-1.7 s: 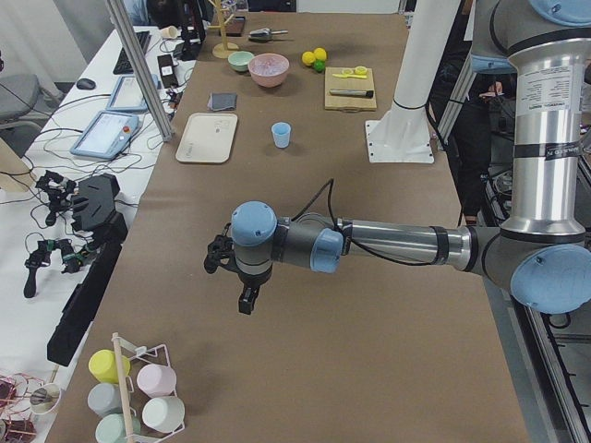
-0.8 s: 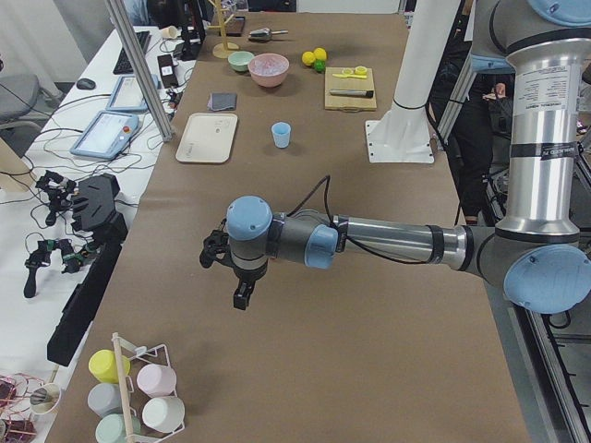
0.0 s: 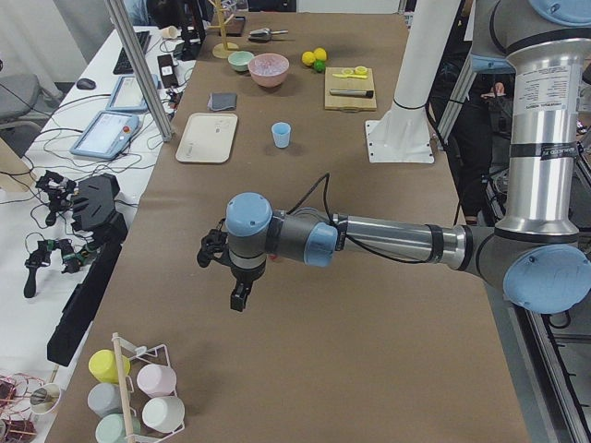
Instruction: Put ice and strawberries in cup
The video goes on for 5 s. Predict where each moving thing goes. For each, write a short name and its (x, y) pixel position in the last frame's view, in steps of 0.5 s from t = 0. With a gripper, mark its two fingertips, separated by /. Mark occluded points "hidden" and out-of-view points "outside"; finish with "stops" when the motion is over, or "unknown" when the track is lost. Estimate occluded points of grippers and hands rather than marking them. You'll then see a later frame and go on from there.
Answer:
robot's right gripper: (285, 10)/(287, 3) (286, 10)/(287, 3) (286, 10)/(287, 3) (286, 10)/(287, 3) (285, 10)/(286, 3) (281, 15)/(281, 8) (275, 27)/(275, 20) (270, 46)/(271, 38) (262, 60)/(263, 51) (264, 68)/(264, 59) (266, 72)/(266, 63)

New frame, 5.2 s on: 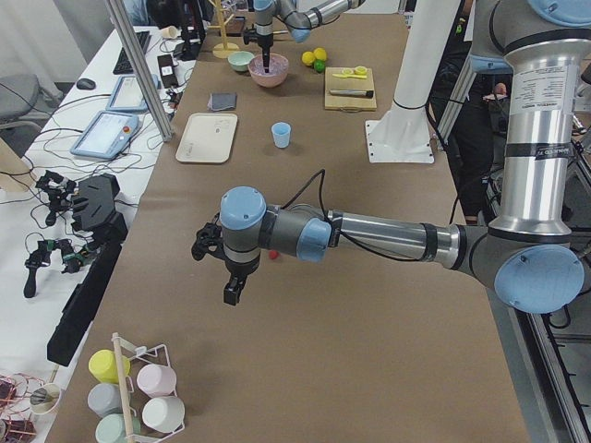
clear ice cube: hidden hidden hidden hidden hidden hidden (266, 72) (274, 92) (280, 110) (282, 120) hidden
robot's right gripper: (267, 73)/(267, 64) (269, 76)/(270, 67) (271, 77)/(271, 67) (271, 76)/(271, 71) (269, 74)/(270, 69) (266, 66)/(266, 62) (262, 69)/(263, 66) (273, 95)/(274, 92) (279, 113)/(281, 110) (280, 123)/(282, 120) (279, 125)/(281, 122)

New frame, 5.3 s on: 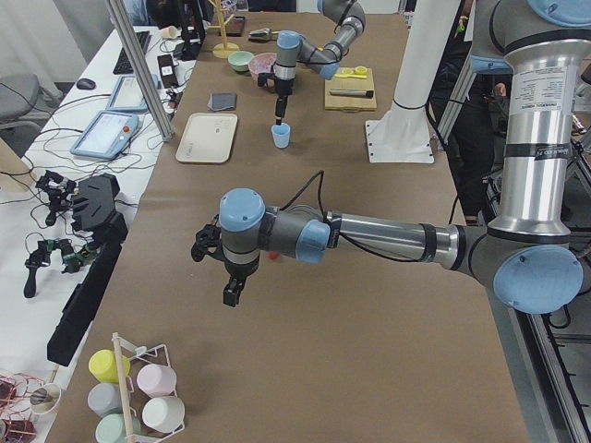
robot's right gripper: (277, 127)/(280, 120) (276, 116)/(280, 109) (269, 87)/(274, 80) (268, 66)/(272, 55) (270, 62)/(271, 50) (266, 68)/(267, 56) (269, 72)/(270, 60) (272, 74)/(272, 63) stops

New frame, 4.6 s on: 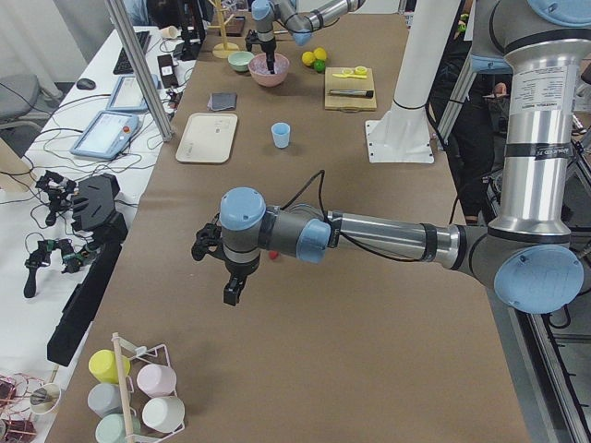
robot's left gripper: (235, 301)/(249, 271) (234, 300)/(248, 271) (233, 300)/(247, 270) (233, 298)/(247, 269) (234, 299)/(248, 269) (235, 299)/(249, 270) (236, 302)/(250, 272) (234, 309)/(248, 280) (234, 312)/(248, 282) (232, 310)/(247, 280) (226, 280)/(243, 254)
robot's right gripper: (273, 74)/(273, 63) (274, 74)/(274, 65) (273, 70)/(273, 66) (266, 63)/(266, 60) (263, 66)/(263, 64) (274, 95)/(275, 94) (280, 116)/(281, 114) (279, 124)/(280, 122) (277, 127)/(278, 125) (273, 123)/(277, 118) (270, 86)/(276, 81)

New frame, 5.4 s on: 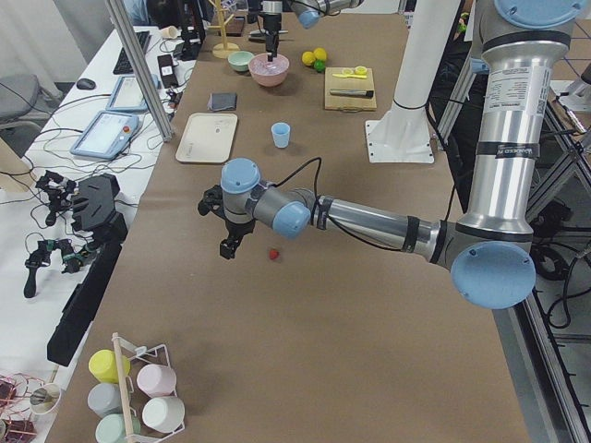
robot's left gripper: (232, 257)/(249, 234) (251, 251)/(264, 228) (267, 251)/(276, 230) (270, 261)/(280, 240) (267, 264)/(277, 243) (268, 263)/(275, 246) (270, 258)/(274, 250) (259, 239)/(263, 230) (247, 184)/(250, 175) (264, 139)/(265, 131) (283, 123)/(283, 115)
robot's right gripper: (269, 63)/(274, 59) (271, 51)/(273, 47) stops

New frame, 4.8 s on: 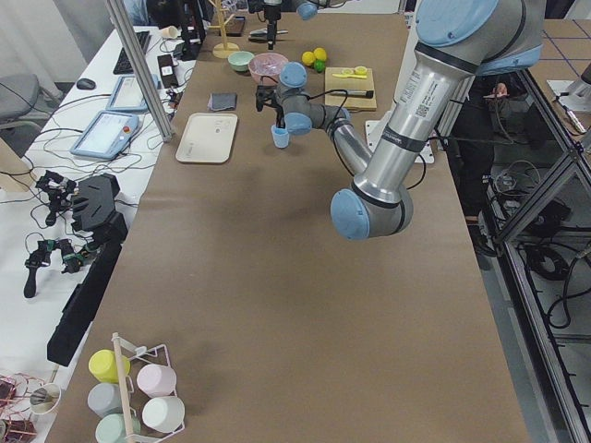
robot's left gripper: (277, 127)/(277, 119) (283, 124)/(283, 116) (281, 128)/(281, 120) (279, 132)/(279, 117) (268, 130)/(271, 111) (247, 144)/(258, 127) (229, 194)/(241, 175) (224, 262)/(236, 238) (235, 285)/(245, 257) (245, 310)/(255, 280) (243, 309)/(254, 279)
robot's right gripper: (270, 51)/(272, 46) (270, 51)/(272, 46) (270, 51)/(272, 46) (270, 51)/(273, 46) (270, 49)/(273, 44) (272, 39)/(274, 33) (279, 20)/(280, 13) (284, 7)/(286, 0) (285, 3)/outside stops

